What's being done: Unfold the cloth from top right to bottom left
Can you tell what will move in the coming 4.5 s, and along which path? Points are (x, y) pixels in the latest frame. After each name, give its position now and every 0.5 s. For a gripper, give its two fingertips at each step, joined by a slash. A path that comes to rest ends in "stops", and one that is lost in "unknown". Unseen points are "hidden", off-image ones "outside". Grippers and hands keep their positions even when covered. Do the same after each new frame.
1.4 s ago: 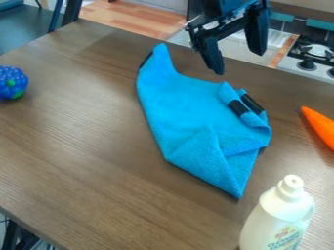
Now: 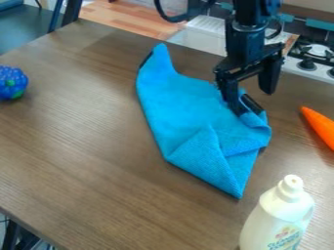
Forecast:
blue cloth: (202, 122) (202, 122) (202, 122) (203, 124) (202, 124) (202, 125) (193, 123) (182, 121) (169, 121) (154, 125)
black robot gripper: (235, 111)/(269, 93) (231, 116)/(260, 103) (234, 118)/(252, 110) (241, 119)/(250, 114) (219, 103)/(227, 98) (164, 92)/(174, 87) (123, 92)/(134, 88) (90, 94)/(101, 90) (63, 96)/(75, 93) (46, 100)/(59, 97)

